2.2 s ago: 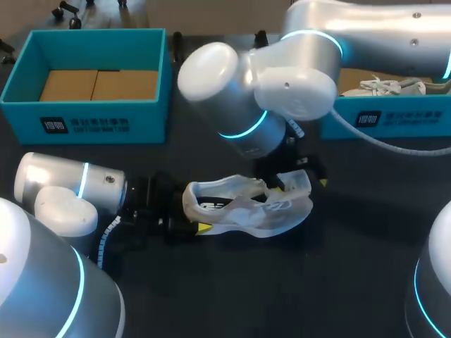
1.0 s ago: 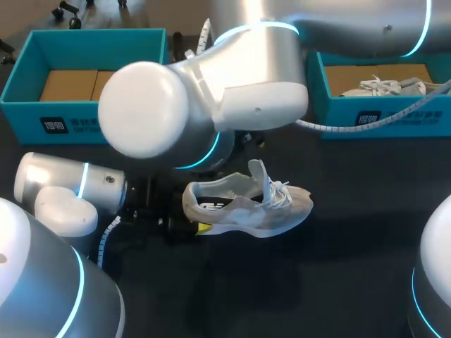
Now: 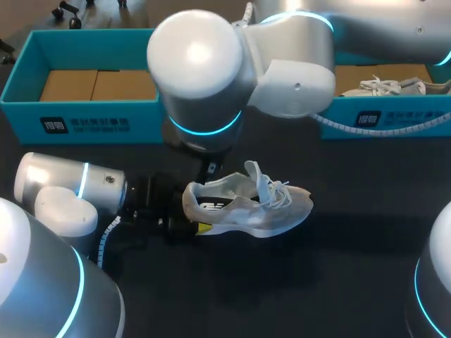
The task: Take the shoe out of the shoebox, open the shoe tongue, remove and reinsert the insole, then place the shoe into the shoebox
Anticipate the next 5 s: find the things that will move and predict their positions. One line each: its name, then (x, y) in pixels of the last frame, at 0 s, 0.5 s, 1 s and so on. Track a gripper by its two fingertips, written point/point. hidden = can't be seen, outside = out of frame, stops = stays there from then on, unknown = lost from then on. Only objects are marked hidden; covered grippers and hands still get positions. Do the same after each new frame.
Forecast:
robot's right gripper: (218, 165)/(218, 165) (220, 164)/(220, 164) (220, 164)/(220, 164) (223, 166)/(223, 166) (222, 176)/(222, 176) (221, 187)/(221, 187) (224, 197)/(224, 197) (229, 196)/(229, 196) (231, 204)/(231, 204) (228, 200)/(228, 200) (227, 205)/(228, 192)

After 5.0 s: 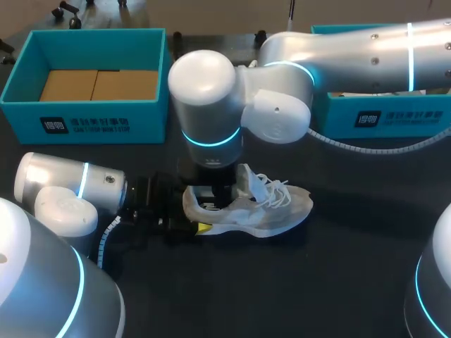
black insole with white logo: (246, 211) (246, 211) (246, 211) (246, 211) (246, 211) (246, 208) (245, 203) (239, 192) (227, 184) (218, 180) (215, 178)
robot's right gripper: (227, 205)/(228, 192) (226, 210)/(227, 193) (225, 212)/(226, 197) (226, 216)/(228, 203) (227, 217)/(228, 214) (232, 212)/(232, 211) (237, 192)/(237, 191) (235, 177)/(235, 176) (222, 170)/(222, 170) (208, 162)/(208, 162) (204, 173)/(202, 154)

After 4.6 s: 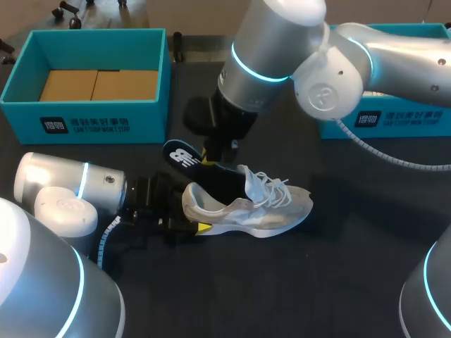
black insole with white logo: (216, 179) (215, 177) (215, 177) (215, 177) (215, 177) (215, 177) (214, 176) (208, 168) (203, 161) (197, 153) (190, 146)
robot's right gripper: (207, 162)/(207, 162) (203, 174)/(202, 151) (207, 178)/(210, 146) (201, 174)/(207, 144) (194, 175)/(204, 151) (195, 178)/(202, 163) (193, 174)/(197, 165) (192, 169)/(193, 168) (182, 154)/(182, 153) (172, 135)/(172, 134) (167, 131)/(167, 130)

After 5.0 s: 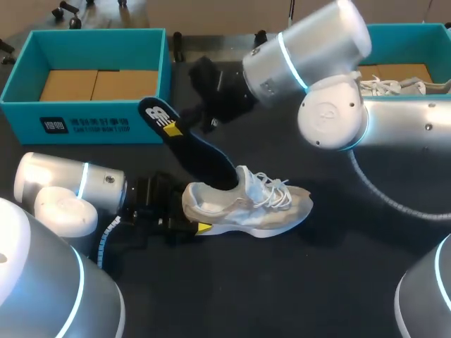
black insole with white logo: (190, 146) (185, 120) (187, 100) (195, 76) (206, 58) (223, 62) (248, 74) (255, 101) (256, 124) (257, 136) (257, 147)
robot's right gripper: (167, 131)/(167, 130) (166, 101)/(166, 101) (171, 90)/(171, 89) (180, 47)/(179, 47) (191, 27)/(191, 27) (201, 21)/(201, 21) (232, 36)/(232, 36) (235, 57)/(235, 58) (235, 89)/(235, 89) (238, 105)/(239, 105) (237, 113)/(238, 113)

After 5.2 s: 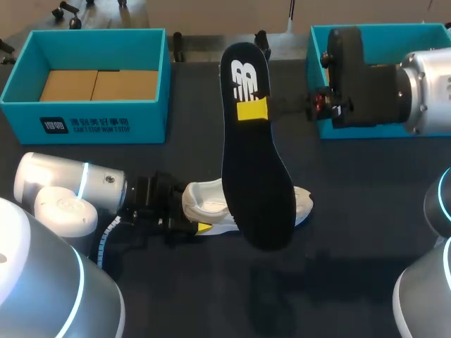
robot's left gripper: (211, 198)/(211, 226) (210, 198)/(210, 228) (200, 195)/(202, 226) (195, 192)/(197, 222) (189, 188)/(191, 218) (185, 178)/(187, 209) (185, 178)/(187, 209) (185, 178)/(187, 210) (189, 179)/(189, 213) (191, 173)/(193, 205) (201, 155)/(204, 186)

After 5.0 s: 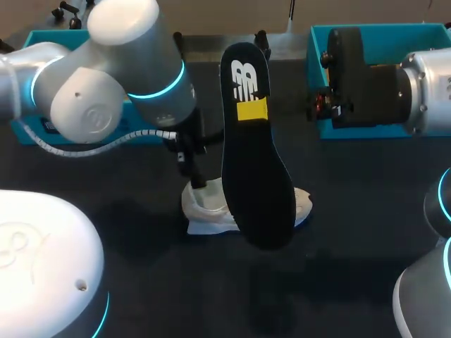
white and beige sneaker: (247, 206) (247, 206) (247, 206) (247, 206) (247, 206) (245, 203) (241, 199) (237, 198) (232, 198) (229, 196) (234, 195)
robot's left gripper: (201, 155)/(204, 186) (220, 161)/(222, 193) (228, 170)/(229, 198) (228, 178)/(229, 205) (231, 180)/(233, 202) (232, 192)/(232, 195) (230, 181)/(230, 182) (233, 180)/(232, 181) (231, 181)/(230, 182) (225, 182)/(224, 182) (236, 182)/(235, 182)

